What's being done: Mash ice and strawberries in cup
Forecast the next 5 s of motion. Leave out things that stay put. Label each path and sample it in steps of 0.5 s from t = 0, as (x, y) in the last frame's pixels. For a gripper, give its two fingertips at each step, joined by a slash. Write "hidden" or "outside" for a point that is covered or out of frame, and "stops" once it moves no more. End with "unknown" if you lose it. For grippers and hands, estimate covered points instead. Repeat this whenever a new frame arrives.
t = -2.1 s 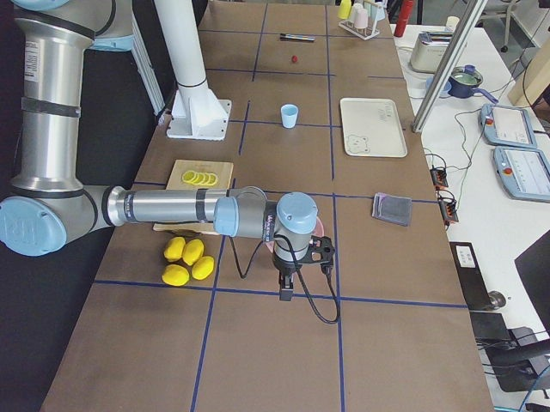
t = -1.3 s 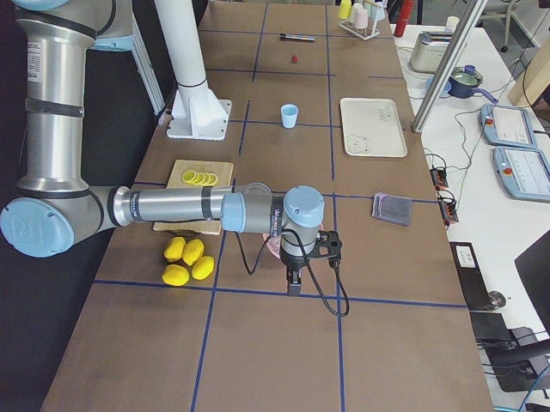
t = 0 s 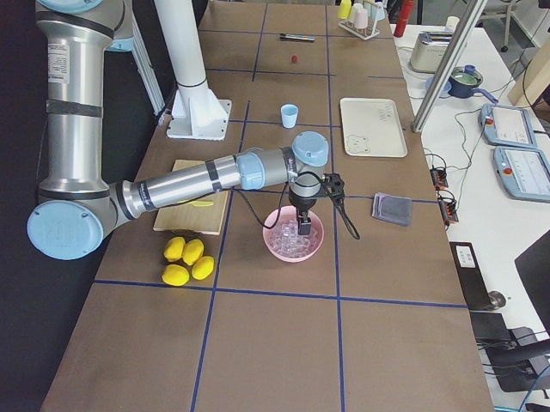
clear ice cube: (287, 238) (287, 238) (287, 238) (287, 238) (287, 238) (287, 238) (289, 230) (295, 211) (301, 192) (303, 165) (297, 121)
robot's right gripper: (297, 207)/(302, 233) (298, 206)/(301, 230) (293, 217)/(296, 239) (288, 219)/(291, 238) (285, 221)/(288, 239) (284, 223)/(286, 239) (284, 228)/(286, 236) (285, 226)/(287, 233) (292, 203)/(294, 210) (306, 160)/(307, 166) (299, 116)/(299, 120)

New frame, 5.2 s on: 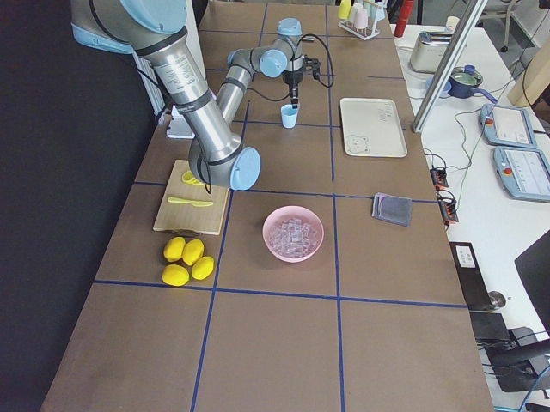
robot's right gripper: (295, 105)/(295, 109) (289, 96)/(289, 99) (287, 102)/(287, 106) (287, 99)/(287, 110) (301, 104)/(302, 117) (312, 134)/(317, 150) (304, 177)/(311, 197) (293, 204)/(300, 223) (292, 215)/(298, 232) (299, 218)/(304, 232) (299, 222)/(303, 235)

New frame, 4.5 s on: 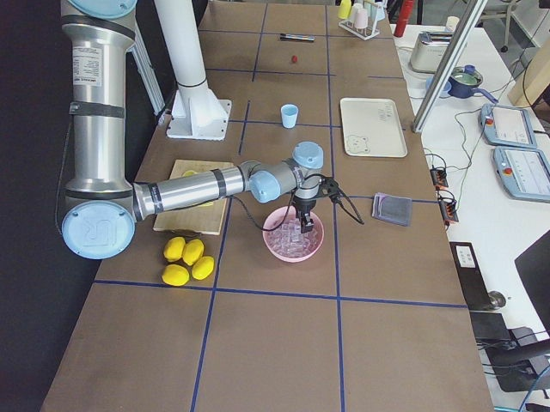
clear ice cube: (302, 233) (302, 233) (302, 233) (302, 233) (302, 230) (303, 218) (309, 181) (308, 146) (294, 114) hidden hidden
robot's right gripper: (299, 218)/(304, 232) (299, 221)/(303, 235) (298, 223)/(302, 236) (296, 224)/(299, 236) (296, 226)/(298, 233) (298, 219)/(300, 225) (312, 183)/(313, 189) (304, 137)/(305, 141) (290, 105)/(289, 109) (288, 102)/(288, 105) (291, 102)/(289, 110)

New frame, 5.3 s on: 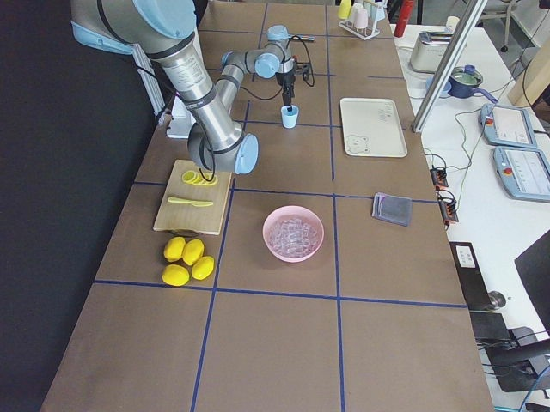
clear ice cube: (297, 244) (297, 244) (297, 244) (297, 244) (297, 244) (297, 244) (297, 244) (297, 244) (297, 244) (304, 224) (312, 202)
robot's right gripper: (292, 99)/(290, 111) (305, 115)/(306, 129) (309, 153)/(314, 170) (298, 185)/(305, 205) (291, 209)/(299, 231) (291, 219)/(299, 242) (289, 221)/(296, 242) (288, 227)/(295, 245) (288, 231)/(293, 246) (289, 235)/(291, 242) (297, 227)/(299, 234)

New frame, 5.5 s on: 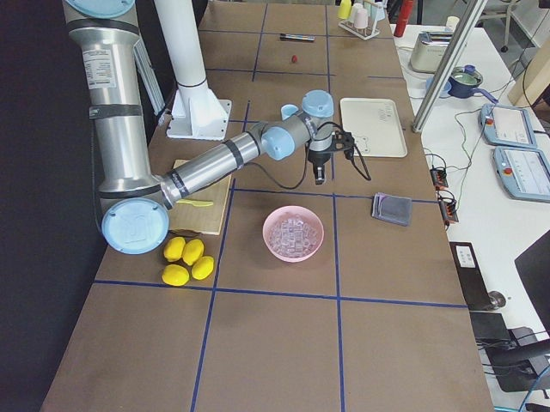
clear ice cube: (320, 182) (309, 150) (299, 119) (290, 105) (287, 109) hidden hidden hidden hidden hidden hidden
robot's left gripper: outside outside outside outside outside outside outside outside outside (314, 6)/(310, 13) (303, 30)/(300, 38)
robot's right gripper: (318, 179)/(319, 185) (312, 129)/(312, 134) (298, 103)/(297, 107) (292, 104)/(291, 108) (290, 105)/(287, 112) (303, 98)/(300, 111) (338, 113)/(339, 129) (354, 162)/(363, 183) (316, 236)/(329, 263) (285, 267)/(294, 296) (284, 268)/(292, 297)

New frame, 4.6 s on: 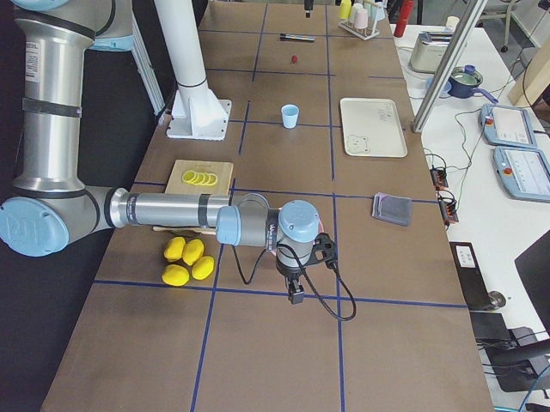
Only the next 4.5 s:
robot's left gripper: (311, 11)/(308, 18) (301, 34)/(299, 42) (300, 44)/(298, 52) (298, 51)/(295, 59) (296, 54)/(293, 62) (295, 55)/(293, 62) (295, 58)/(294, 61) (296, 54)/(295, 57) (298, 52)/(297, 55) (293, 75)/(293, 78)

